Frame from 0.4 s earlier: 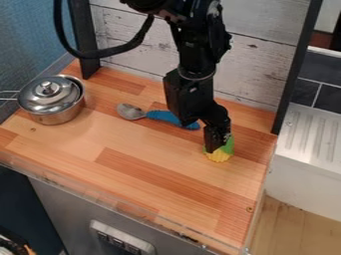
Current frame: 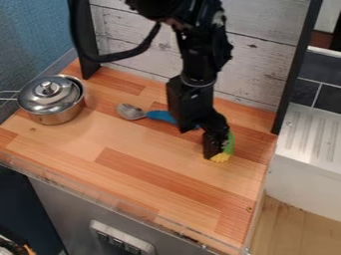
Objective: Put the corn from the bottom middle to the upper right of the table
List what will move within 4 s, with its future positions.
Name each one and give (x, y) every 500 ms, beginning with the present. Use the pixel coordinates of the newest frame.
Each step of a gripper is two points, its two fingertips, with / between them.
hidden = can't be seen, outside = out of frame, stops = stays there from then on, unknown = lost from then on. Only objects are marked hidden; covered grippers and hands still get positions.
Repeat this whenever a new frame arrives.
yellow and green toy corn: (219, 146) (219, 147) (219, 147) (217, 145) (184, 136) (118, 154) (100, 165) stops
black robot gripper: (182, 132)/(207, 158) (194, 134)/(216, 157) (206, 136)/(225, 156) (207, 134)/(226, 152) (170, 123)/(189, 144) (107, 143)/(125, 163) (90, 154)/(107, 174) (86, 153)/(110, 177) (86, 147)/(110, 172)

